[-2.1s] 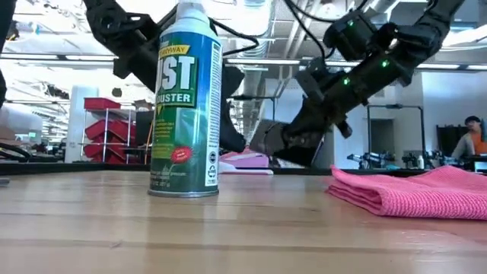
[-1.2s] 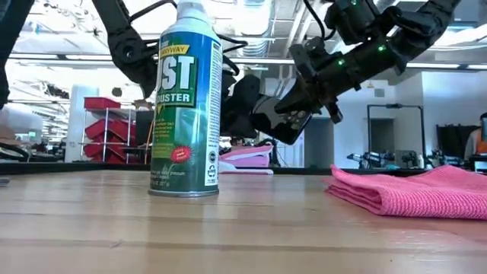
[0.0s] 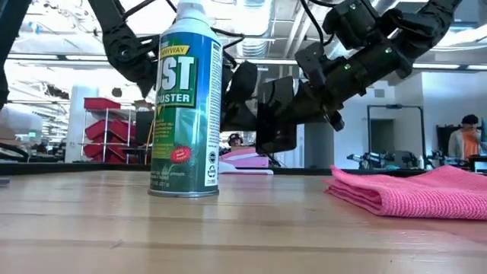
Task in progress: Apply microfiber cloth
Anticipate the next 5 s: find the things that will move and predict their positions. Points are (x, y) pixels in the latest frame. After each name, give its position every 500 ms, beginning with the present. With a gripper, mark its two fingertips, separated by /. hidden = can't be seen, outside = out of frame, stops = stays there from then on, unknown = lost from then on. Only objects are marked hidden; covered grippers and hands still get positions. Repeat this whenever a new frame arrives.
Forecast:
black smartphone: (276, 115) (275, 103) (274, 91) (273, 78) (273, 79) (274, 80) stops
left gripper: (253, 67)/(260, 126) (225, 63)/(228, 106) (197, 59)/(196, 85) (169, 55)/(164, 64) (166, 57)/(162, 65) (162, 59)/(159, 66) (162, 62)/(158, 68) (170, 68)/(165, 75) (169, 69)/(163, 76) (146, 58)/(142, 64) (161, 67)/(157, 73)
right gripper: (272, 119)/(275, 113) (272, 107)/(275, 101) (271, 94)/(274, 89) (271, 82)/(274, 78) (271, 83)/(274, 78) (271, 84)/(274, 79) stops

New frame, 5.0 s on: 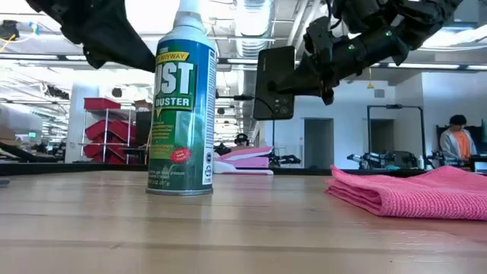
black smartphone: (275, 83) (275, 83) (274, 82) (271, 73) (268, 64) (253, 82) (234, 81) (237, 74) (239, 76) stops
dust remover spray can: (183, 102) (183, 102) (184, 102) (188, 103) (193, 103) stops
left gripper: (161, 67)/(157, 73) (158, 62)/(153, 68) (155, 55)/(150, 62) (155, 40)/(151, 46) (156, 26)/(152, 30) (170, 3)/(167, 8) (194, 17)/(189, 21) (200, 10)/(196, 15) (199, 9)/(195, 14) (203, 10)/(197, 16) (205, 11)/(198, 17)
right gripper: (272, 88)/(275, 83) (272, 88)/(275, 83) (272, 86)/(275, 81) (269, 78)/(273, 73) (267, 70)/(270, 66) (254, 89)/(257, 84) (232, 89)/(235, 84) (236, 79)/(239, 75) (237, 82)/(240, 77) stops

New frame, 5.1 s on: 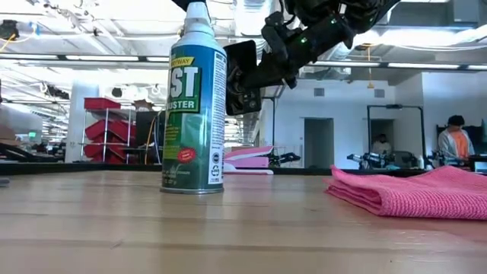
black smartphone: (240, 78) (240, 78) (241, 83) (242, 85) (255, 75) (286, 76) (305, 84) (313, 88) (316, 90) stops
left gripper: (205, 11)/(198, 18) (206, 11)/(199, 18) (206, 13)/(198, 20) (204, 15)/(197, 21) outside (303, 10)/(298, 16) (325, 38)/(320, 44) (362, 84)/(356, 92) (382, 113)/(374, 119) (397, 140)/(386, 145) (411, 172)/(397, 174)
right gripper: (239, 84)/(242, 78) (239, 84)/(242, 78) (240, 89)/(243, 84) (240, 91)/(243, 86) (253, 81)/(256, 76) (284, 82)/(287, 77) (304, 89)/(307, 84) (311, 92)/(314, 87) (314, 94)/(317, 88) stops

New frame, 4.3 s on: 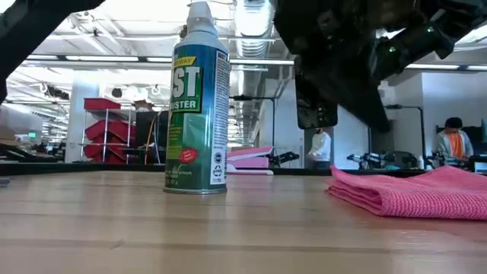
black smartphone: (317, 91) (318, 90) (320, 90) (333, 73) (331, 19) (323, 27) (324, 27) (323, 28) (323, 30) (324, 33) (327, 41)
pink microfiber cloth: (419, 193) (419, 193) (420, 193) (405, 189) (356, 73) (317, 44) (324, 34) (324, 0) (329, 9) (333, 20) (336, 34)
left gripper: (391, 127)/(382, 133) (406, 159)/(393, 162) (420, 192)/(403, 191) (368, 182)/(356, 183) (337, 44)/(329, 49) (304, 24)/(296, 29) (312, 12)/(304, 18) outside outside (331, 9)/(323, 14) (333, 26)/(323, 33)
right gripper: (315, 94)/(318, 89) (317, 94)/(320, 89) (318, 94)/(321, 88) (332, 77)/(335, 72) (331, 23)/(334, 18) (323, 31)/(326, 27) (324, 31)/(327, 27) (323, 33)/(326, 28) (323, 34)/(326, 30) (325, 38)/(328, 33) (327, 45)/(330, 41)

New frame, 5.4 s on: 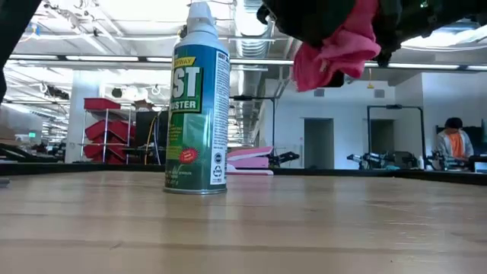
black smartphone: (329, 47) (332, 37) (335, 26) (337, 25) (338, 29) (339, 33) (340, 36) stops
pink microfiber cloth: (339, 46) (315, 47) (291, 48) (260, 65) (223, 91) (187, 118) (181, 157) (181, 158) (175, 159) (166, 163) (160, 167)
left gripper: (334, 40)/(323, 49) (315, 35)/(306, 42) (297, 30)/(290, 36) (264, 43)/(258, 49) (221, 69)/(216, 74) (179, 95)/(174, 100) (168, 148)/(161, 154) (169, 145)/(162, 151) (170, 128)/(162, 135) (171, 112)/(162, 119) (176, 94)/(166, 102)
right gripper: (330, 51)/(333, 46) (333, 41)/(336, 37) (336, 31)/(340, 27) (338, 30)/(341, 26) (339, 36)/(342, 31) (340, 41)/(343, 36) (341, 44)/(344, 39) stops

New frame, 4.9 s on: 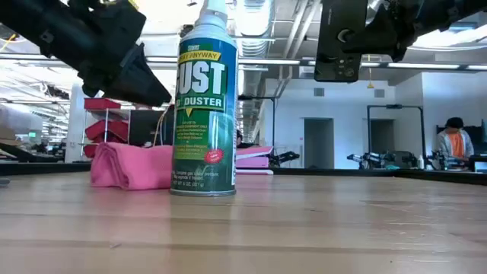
black smartphone: (340, 38) (340, 38) (340, 39) (340, 39) (340, 39) (341, 40) (340, 43) (324, 42) (291, 39) (267, 35) (267, 32)
dust remover spray can: (205, 101) (205, 101) (211, 100) (216, 99) (239, 94) (273, 86) stops
left gripper: (172, 98)/(161, 107) (190, 77)/(185, 85) (207, 82)/(200, 102) (218, 82)/(210, 109) (241, 80)/(231, 110) (272, 84)/(261, 117) (237, 65)/(230, 82) (203, 39)/(202, 47) (204, 19)/(203, 26) (213, 7)/(212, 14) (230, 5)/(229, 16)
right gripper: (342, 47)/(345, 42) (342, 47)/(345, 42) (342, 48)/(345, 42) (342, 48)/(345, 43) (342, 49)/(345, 43) (342, 50)/(345, 45) (342, 53)/(345, 47) (325, 54)/(325, 48) (293, 48)/(293, 43) (270, 41)/(273, 36) (270, 37)/(273, 32)

